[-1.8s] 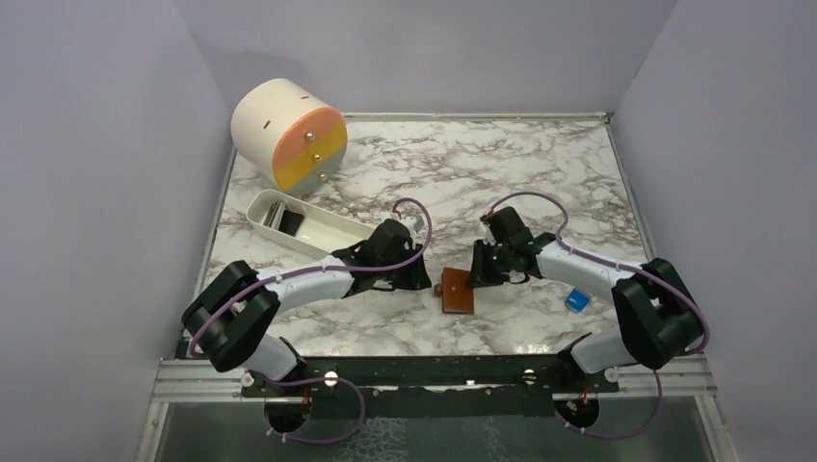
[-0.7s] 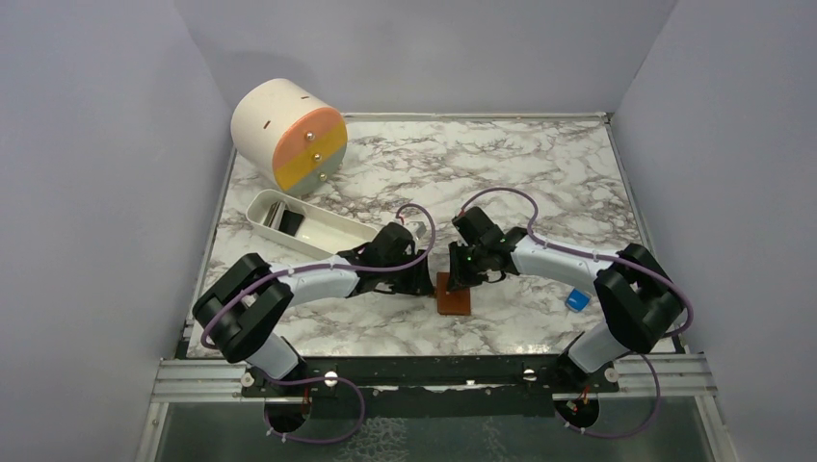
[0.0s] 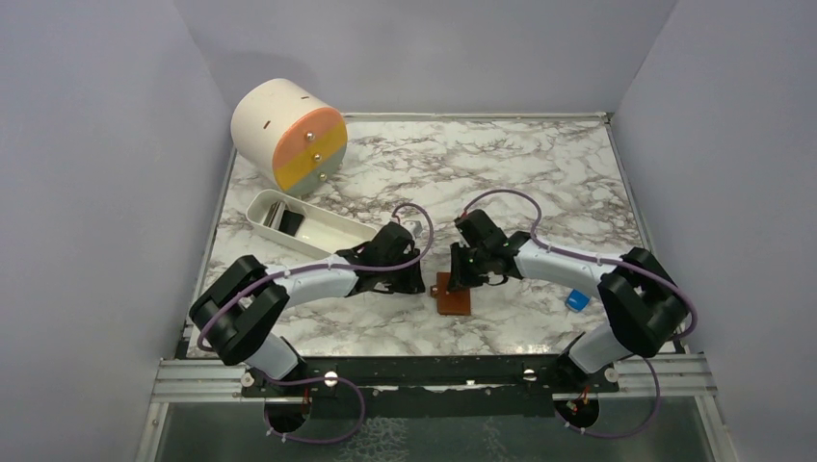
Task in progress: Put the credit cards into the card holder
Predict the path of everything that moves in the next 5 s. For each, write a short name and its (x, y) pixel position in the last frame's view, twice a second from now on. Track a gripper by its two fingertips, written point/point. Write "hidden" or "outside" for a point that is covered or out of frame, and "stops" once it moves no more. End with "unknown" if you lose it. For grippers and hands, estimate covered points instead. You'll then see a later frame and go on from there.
robot's left gripper: (420, 288)/(424, 289) (430, 291)/(432, 291) (437, 289)/(437, 289) (434, 283)/(436, 283) (422, 292)/(425, 292) (424, 300)/(428, 299) stops

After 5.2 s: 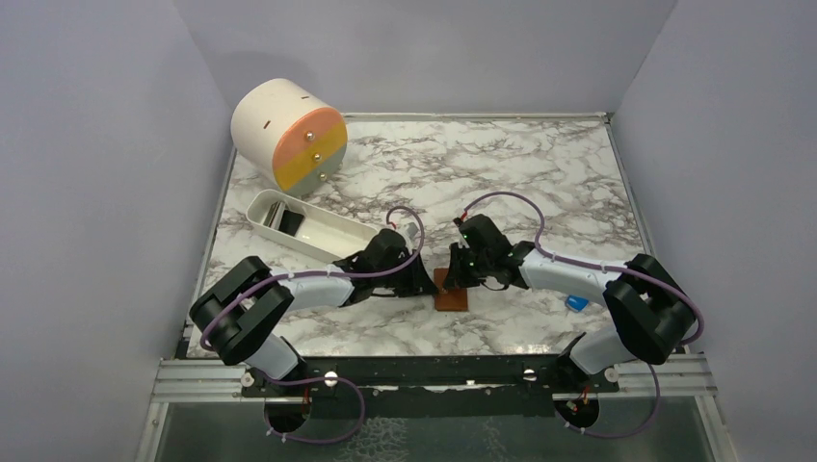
robot's left gripper: (435, 291)/(438, 291) (440, 299)/(441, 299) (441, 298)/(442, 298) (441, 298)/(442, 298) (441, 296)/(442, 296) (449, 284)/(449, 284) (447, 286)/(447, 286) (449, 287)/(449, 287) (451, 289)/(451, 289) (451, 289)/(451, 289) (440, 276)/(451, 277)
robot's right gripper: (446, 282)/(447, 282) (445, 279)/(446, 279) (448, 278)/(450, 278) (449, 280)/(451, 280) (449, 280)/(451, 280) (450, 280)/(451, 280) (449, 280)/(451, 280) (451, 283)/(454, 283) (453, 285)/(456, 284) (455, 285)/(457, 285) (464, 278)/(475, 278)

